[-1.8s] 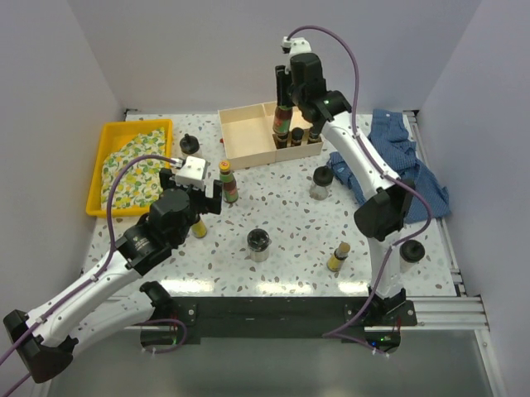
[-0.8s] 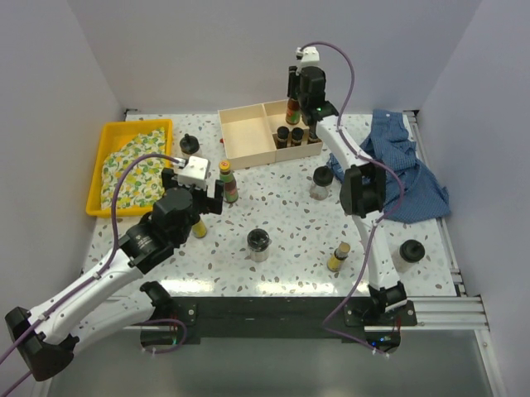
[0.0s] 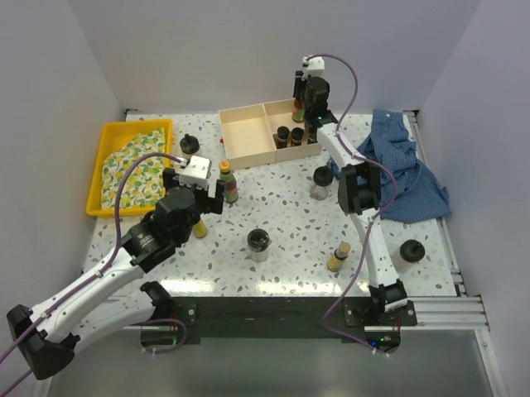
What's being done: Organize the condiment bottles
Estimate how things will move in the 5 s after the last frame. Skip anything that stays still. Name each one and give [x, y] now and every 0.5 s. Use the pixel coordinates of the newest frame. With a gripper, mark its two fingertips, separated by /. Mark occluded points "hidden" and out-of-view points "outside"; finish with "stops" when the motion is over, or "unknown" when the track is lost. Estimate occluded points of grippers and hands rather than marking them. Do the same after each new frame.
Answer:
red sauce bottle with yellow cap: [229, 183] [229, 183] [229, 183] [229, 183] [229, 183] [229, 183] [229, 182] [233, 184] [260, 183] [268, 181] [266, 185]
robot's left gripper: [187, 178]/[220, 186] [186, 178]/[219, 186] [184, 178]/[218, 185] [185, 178]/[218, 185] [198, 174]/[228, 181] [211, 168]/[230, 172] [216, 171]/[230, 175] [222, 162]/[233, 165] [259, 165]/[269, 170] [264, 163]/[274, 168] [260, 156]/[279, 166]
robot's right gripper: [297, 79]/[306, 79] [291, 76]/[316, 74] [311, 69]/[341, 74] [326, 149]/[354, 154] [316, 188]/[342, 188] [322, 194]/[347, 191] stops

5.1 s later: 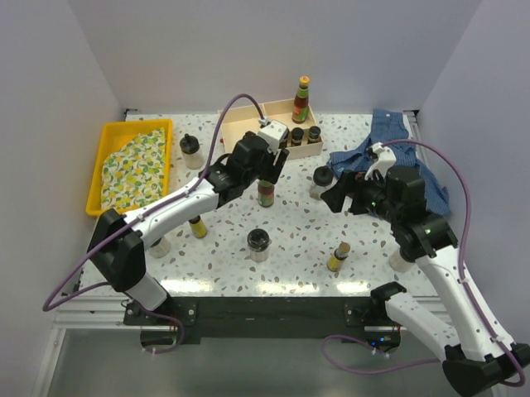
red sauce bottle with yellow cap: [266, 186] [266, 186] [266, 186] [266, 187] [267, 187] [261, 158] [269, 104] [277, 93] [286, 94] [284, 99] [283, 98]
robot's left gripper: [258, 154]/[279, 165] [201, 137]/[234, 146] [172, 174]/[206, 180] stops
robot's right gripper: [323, 194]/[347, 192] [287, 184]/[309, 180] [254, 177]/[274, 168] [253, 174]/[268, 167] [258, 171]/[268, 167] [252, 139]/[262, 134] [263, 79]/[273, 76] [273, 68]/[283, 66] [283, 71]/[293, 69] [277, 82]/[286, 79] [277, 77]/[285, 75]

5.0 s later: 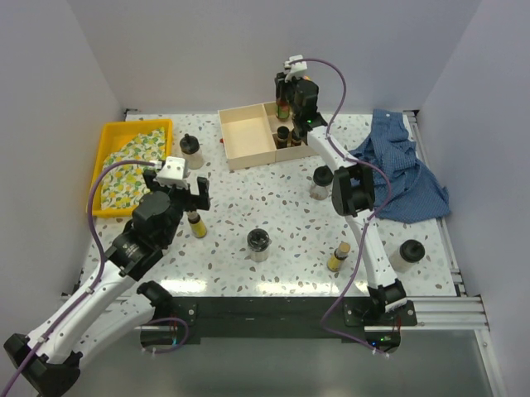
small yellow-label bottle: [338, 257] [338, 257] [338, 257] [338, 257] [338, 257] [338, 257] [338, 257] [338, 257] [336, 244] [313, 178] [290, 110]
robot's right gripper: [277, 77]/[285, 75] [277, 78]/[287, 75] [277, 77]/[292, 73] [298, 74]/[326, 74] [328, 169]/[358, 178] [344, 218]/[369, 223] [335, 244]/[356, 245] [333, 252]/[350, 251] [339, 240]/[349, 239] [314, 164]/[324, 162] [293, 103]/[301, 102]

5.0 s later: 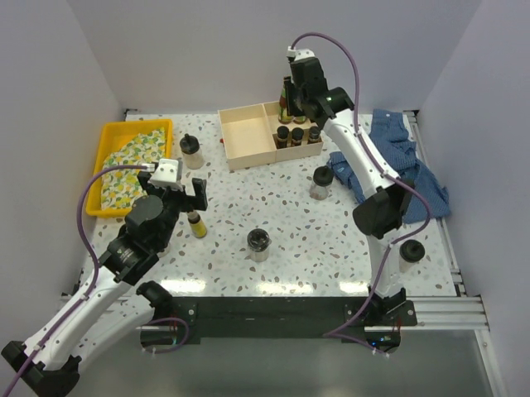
small yellow-label bottle: [290, 111] [298, 105] [301, 112] [303, 114] [302, 120] [299, 125] [298, 126] hidden [298, 126] stops
robot's left gripper: [171, 175]/[205, 180] [171, 175]/[205, 180] [172, 175]/[206, 180] [173, 175]/[207, 180] [173, 175]/[207, 180] [173, 175]/[207, 180] [181, 176]/[214, 182] [185, 162]/[217, 167] [180, 179]/[212, 185] stops
robot's right gripper: [292, 105]/[301, 104] [297, 97]/[305, 96] [302, 107]/[310, 107] [300, 107]/[313, 107] [299, 99]/[313, 99] [296, 113]/[309, 113] [303, 99]/[317, 100] [272, 144]/[282, 149] [265, 156]/[273, 164] [259, 147]/[265, 157] [260, 152]/[264, 158]

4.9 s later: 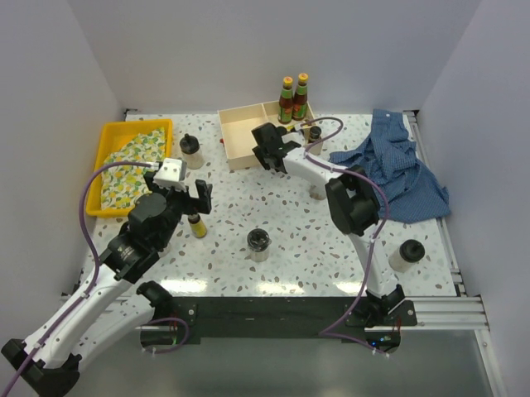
red sauce bottle with yellow cap: [301, 98] [300, 98] [297, 102] [294, 107] stops
red sauce bottle with yellow cap: [286, 101] [286, 104] [284, 108] [281, 114] stops
small yellow-label bottle: [298, 126] [300, 127] [299, 131] [297, 136] stops
wooden divided tray: [270, 134] [274, 139] [275, 145] [273, 151] stops
small black-capped spice jar: [280, 137] [287, 140] [289, 145] [288, 152] stops
small black-capped spice jar: hidden [304, 140] [305, 144] [304, 149] stops
small black-capped spice jar: [314, 136] [320, 136] [321, 138] [320, 143] [320, 146] [320, 146] [320, 146] hidden hidden [320, 146] [320, 146]
robot's left gripper: [179, 179]/[211, 184] [179, 179]/[211, 185] [178, 178]/[210, 184] [177, 178]/[209, 184] [177, 178]/[209, 184] [177, 178]/[209, 184] [178, 178]/[210, 184] [229, 121]/[254, 131] [262, 109]/[280, 119] [274, 126]/[287, 135] [277, 137]/[288, 146]
robot's right gripper: [259, 151]/[264, 158] [269, 159]/[272, 163] [274, 166]/[276, 169] [274, 175]/[276, 178] [267, 167]/[275, 176] [275, 123]/[286, 132] [286, 116]/[297, 121] [294, 108]/[309, 110] [309, 152]/[322, 152] [328, 149]/[341, 147] [331, 148]/[344, 146]

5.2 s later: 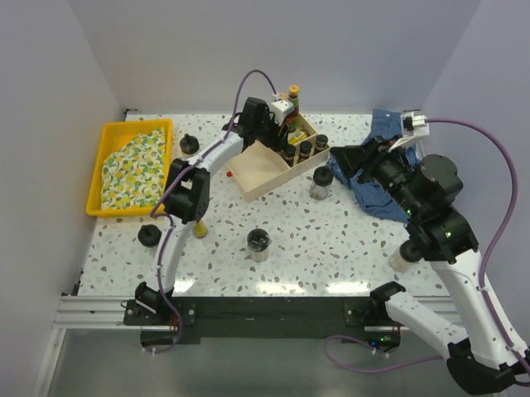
red sauce bottle with yellow cap: [292, 109] [292, 109] [292, 109] [292, 109] [292, 109] [292, 109] [292, 109] [291, 111] [286, 120] [283, 125] [281, 128]
red sauce bottle with yellow cap: [279, 117] [279, 117] [279, 117] [279, 117] [279, 117] [279, 117] [279, 117] [278, 119] [274, 128] [271, 134] [269, 138]
small yellow-label bottle: [296, 139] [296, 139] [296, 139] [296, 139] [296, 139] [296, 139] [296, 139] [294, 141] [290, 151] [287, 156] [285, 159]
wooden divided tray: [272, 155] [272, 155] [272, 155] [272, 155] [272, 155] [272, 155] [272, 155] [272, 158] [271, 168] [268, 174] [266, 177]
small black-capped spice jar: [288, 155] [288, 155] [288, 155] [288, 155] hidden hidden hidden [288, 158] [287, 168] [286, 173] [285, 177]
robot's left gripper: [277, 137]/[288, 146] [276, 137]/[286, 145] [278, 135]/[287, 143] [274, 138]/[283, 145] [255, 123]/[272, 130] [204, 132]/[233, 137] [192, 154]/[221, 159] [187, 152]/[217, 156] [183, 152]/[214, 154] [204, 146]/[230, 151] [241, 139]/[256, 144]
robot's right gripper: [333, 147]/[346, 146] [329, 147]/[343, 145] [321, 146]/[335, 144] [319, 146]/[333, 147] [296, 168]/[310, 174] [279, 175]/[290, 184] [271, 172]/[280, 179] [270, 181]/[273, 183] [273, 194]/[276, 195] [271, 205]/[275, 206] [272, 159]/[293, 163]

